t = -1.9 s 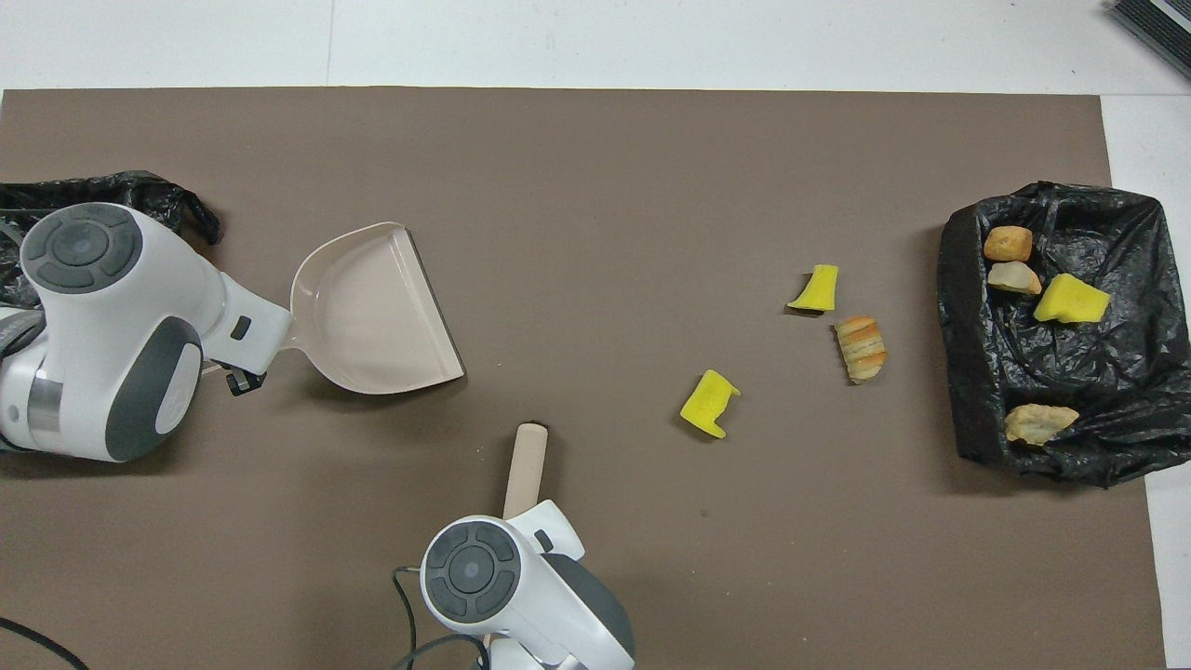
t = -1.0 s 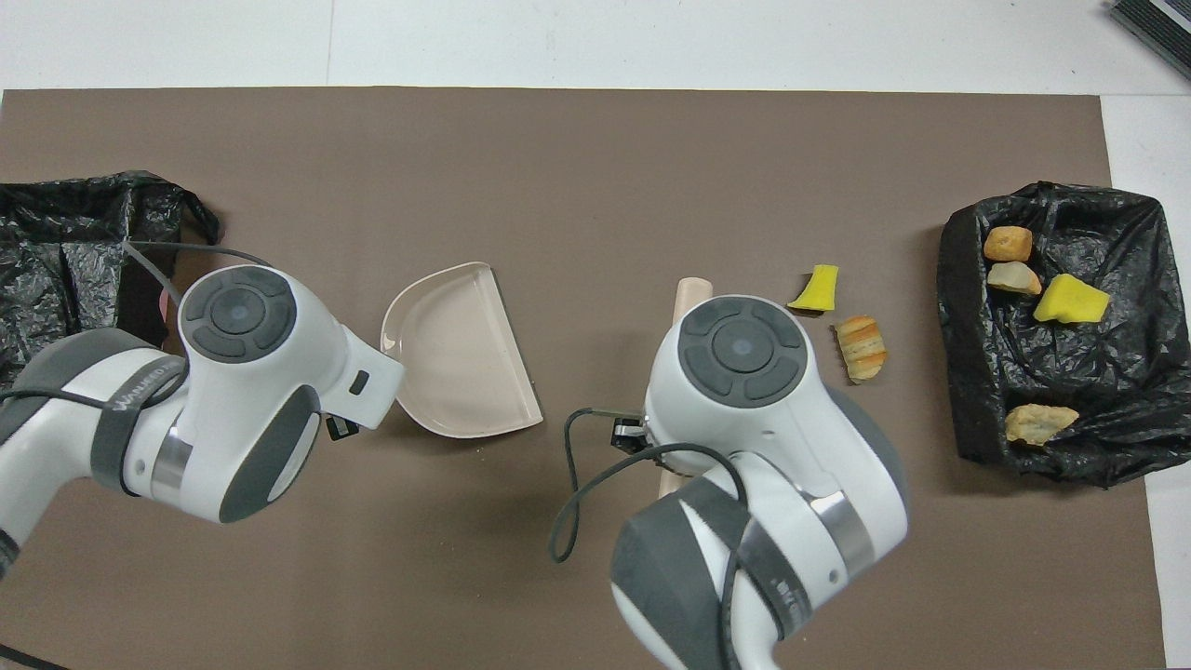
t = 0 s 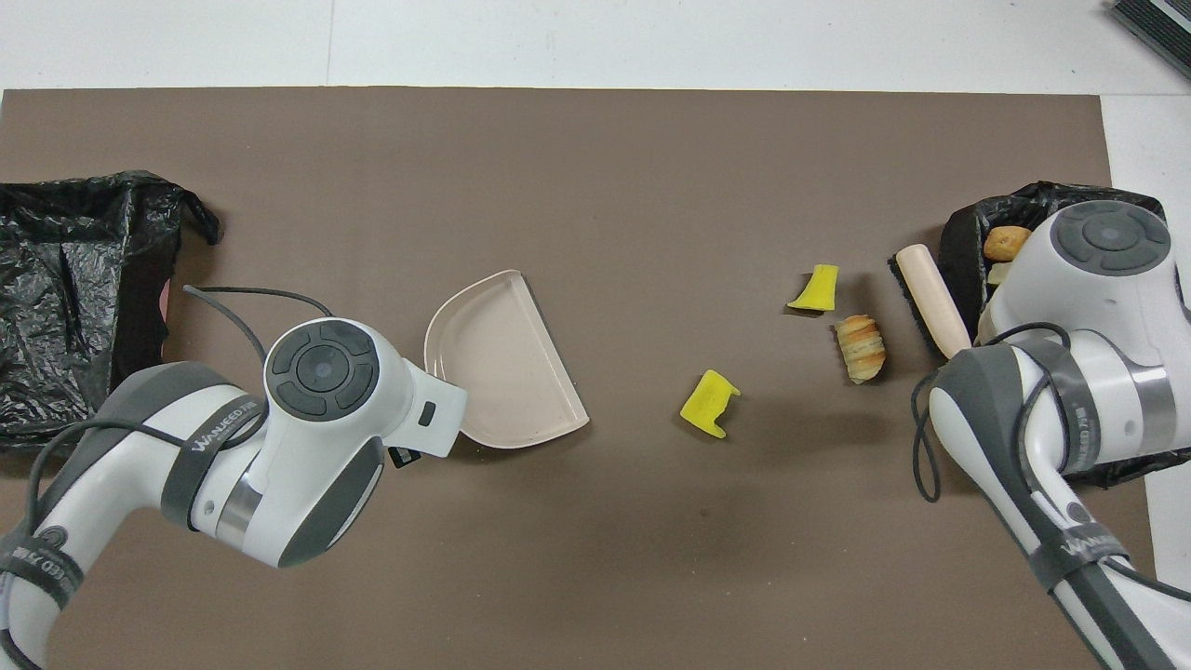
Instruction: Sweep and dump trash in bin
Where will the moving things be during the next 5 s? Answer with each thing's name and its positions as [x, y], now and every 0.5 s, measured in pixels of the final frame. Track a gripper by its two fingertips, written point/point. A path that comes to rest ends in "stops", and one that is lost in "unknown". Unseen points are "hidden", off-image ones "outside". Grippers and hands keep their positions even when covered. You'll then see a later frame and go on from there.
beige dustpan: [486, 367] [495, 367] [504, 370] [506, 370] [506, 370] [506, 370] [487, 385] [458, 417] [463, 438] [479, 436] [482, 424]
beige hand brush: [962, 354] [908, 363] [812, 378] [718, 390] [636, 413] [588, 419] [624, 437] [700, 472] [702, 497] [628, 493] [563, 475]
small yellow sponge scrap: [815, 290] [815, 290] [745, 301] [666, 306] [585, 327] [518, 355] [484, 375] [457, 403] [463, 424] [479, 423] [487, 402]
notched yellow sponge scrap: [709, 404] [709, 404] [709, 404] [674, 415] [622, 428] hidden hidden [640, 441] [629, 442] [603, 443] [490, 463]
striped bread piece: [860, 348] [853, 348] [772, 358] [690, 364] [604, 385] [563, 398] [571, 407] [581, 424] [577, 423] [570, 419] [523, 387]
robot's left gripper: [400, 419]/[389, 398] [409, 421]/[399, 400] [421, 428]/[410, 407] [425, 430]/[413, 409] [425, 430]/[413, 409] [425, 431]/[413, 411] [396, 429]/[387, 407] [354, 446]/[350, 421] [359, 469]/[355, 445] [387, 473]/[382, 449] [394, 472]/[386, 449]
robot's right gripper: [989, 391]/[968, 398] [935, 399]/[917, 407] [832, 416]/[814, 422] [734, 432]/[717, 435] [660, 455]/[642, 459] [585, 470]/[566, 473] [649, 485]/[628, 485] [720, 531]/[700, 531] [728, 550]/[709, 548] [633, 542]/[614, 540] [564, 521]/[546, 520]

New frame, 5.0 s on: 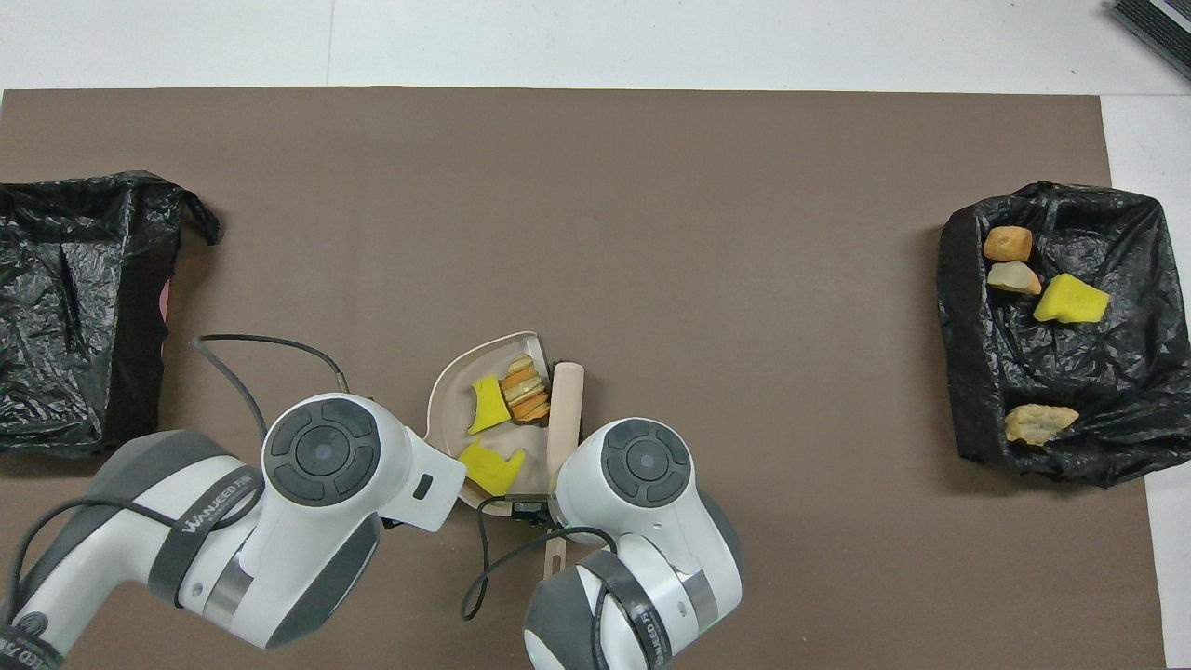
beige dustpan: [484, 426] [441, 383] [369, 320] [268, 294] [101, 310] [4, 385] [0, 382] [0, 372] hidden hidden hidden
beige hand brush: [562, 475] [596, 476] [578, 510] [570, 549] [569, 560] stops
small yellow sponge scrap: [489, 404] [439, 361] [362, 299] [256, 272] [82, 289] hidden hidden hidden [2, 302] [14, 336] [6, 332]
notched yellow sponge scrap: [491, 465] [454, 417] [389, 353] [297, 321] [134, 327] [6, 405] hidden hidden hidden hidden hidden
striped bread piece: [525, 389] [471, 337] [392, 266] [280, 233] [103, 242] [4, 323] hidden [6, 285] stops
robot's left gripper: [395, 472]/[387, 449] [358, 445]/[346, 424] [293, 397]/[275, 379] [196, 389]/[174, 375] [8, 414]/outside outside outside outside outside outside outside
robot's right gripper: [564, 521]/[546, 520] [600, 529]/[581, 528] [590, 551]/[570, 551] [583, 605]/[563, 606] [616, 614]/[556, 619] [676, 534]/[594, 542] [800, 412]/[712, 425] [1004, 335]/[913, 357] [1126, 333]/[1031, 346] stops

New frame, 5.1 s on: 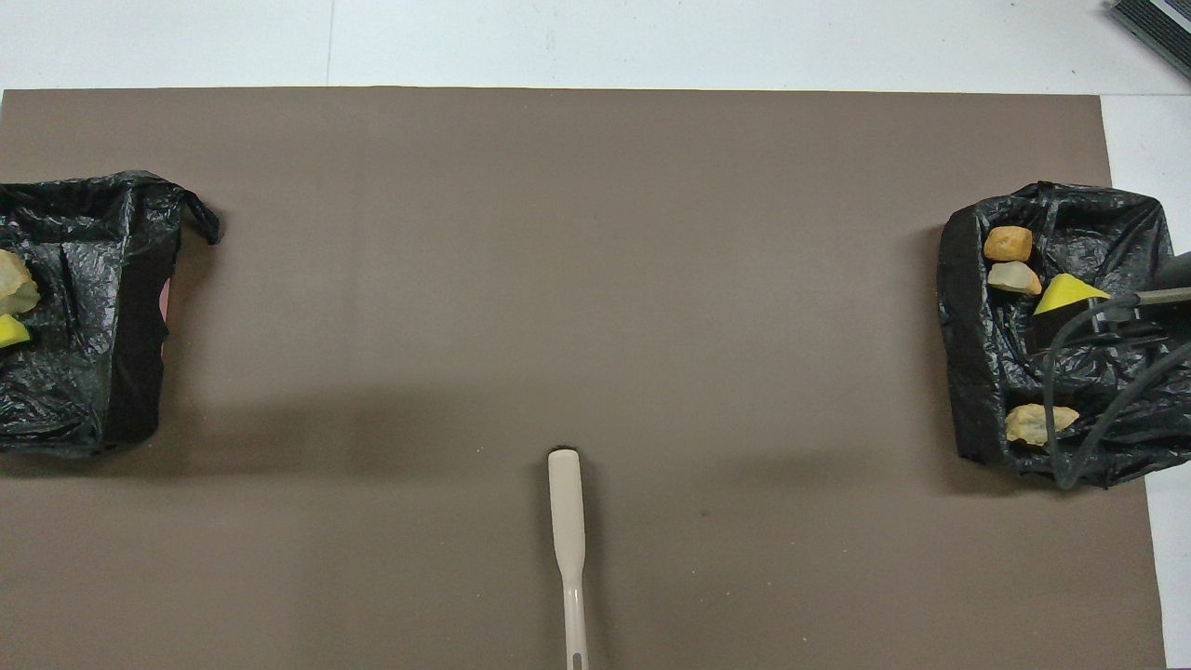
notched yellow sponge scrap: hidden hidden [37, 367] [86, 337] hidden hidden [4, 365] [6, 358] [0, 354] [0, 356] [4, 387]

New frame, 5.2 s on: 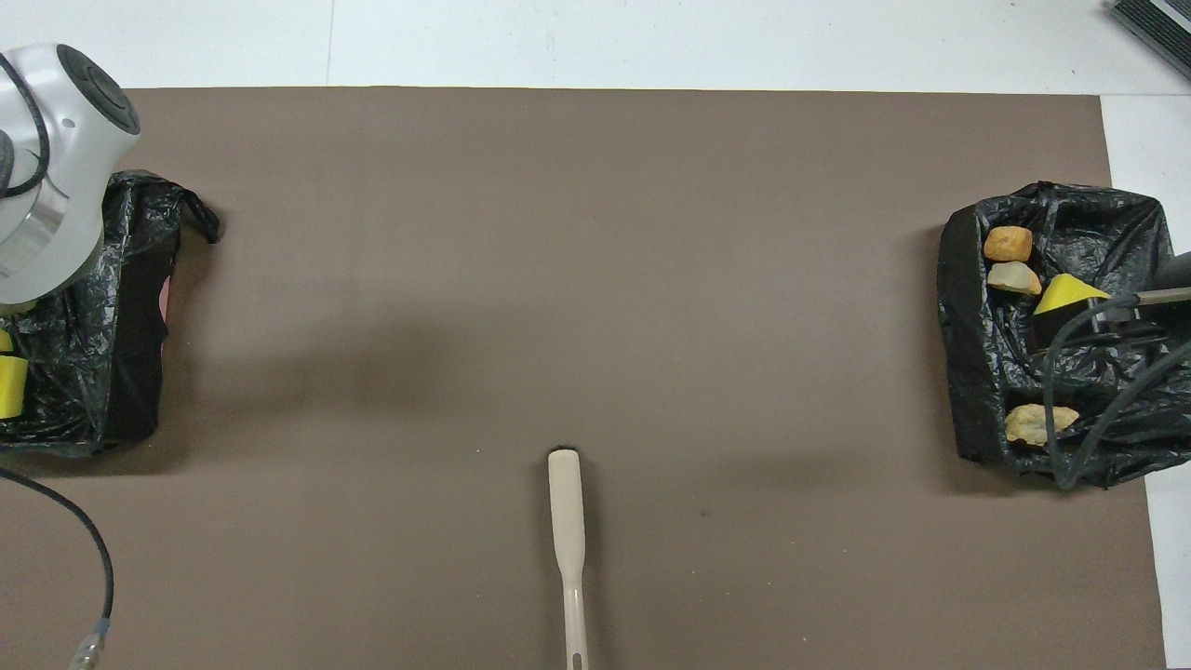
beige dustpan: hidden [67, 253] [133, 237] [325, 208] [487, 229] [577, 278] [592, 301] stops
robot's left gripper: outside outside [44, 308]/[9, 296] [320, 280]/[288, 278] [535, 300]/[507, 306] [607, 346]/[583, 351] [619, 371]/[595, 374] [610, 332]/[540, 346] [451, 268]/[369, 285] [274, 280]/[185, 289] [146, 298]/[52, 300]

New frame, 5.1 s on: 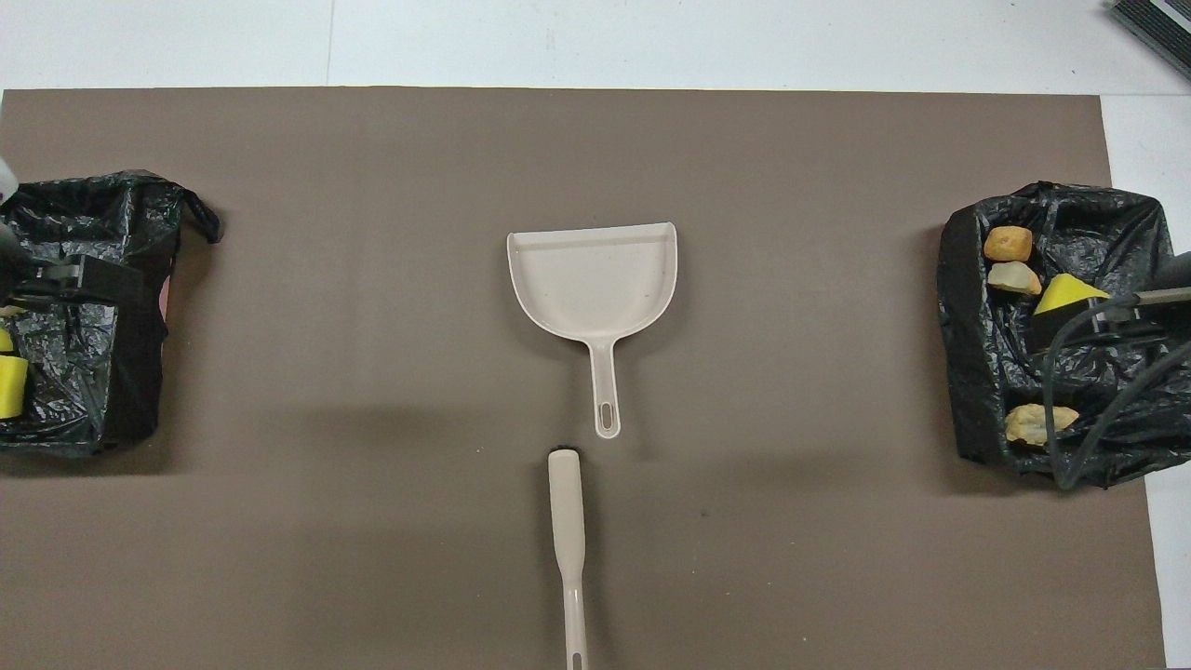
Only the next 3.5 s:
robot's left gripper: [134, 298]/[40, 300] [69, 306]/outside [49, 317]/outside [56, 341]/outside [54, 342]/outside [43, 339]/outside [45, 343]/outside [53, 350]/outside

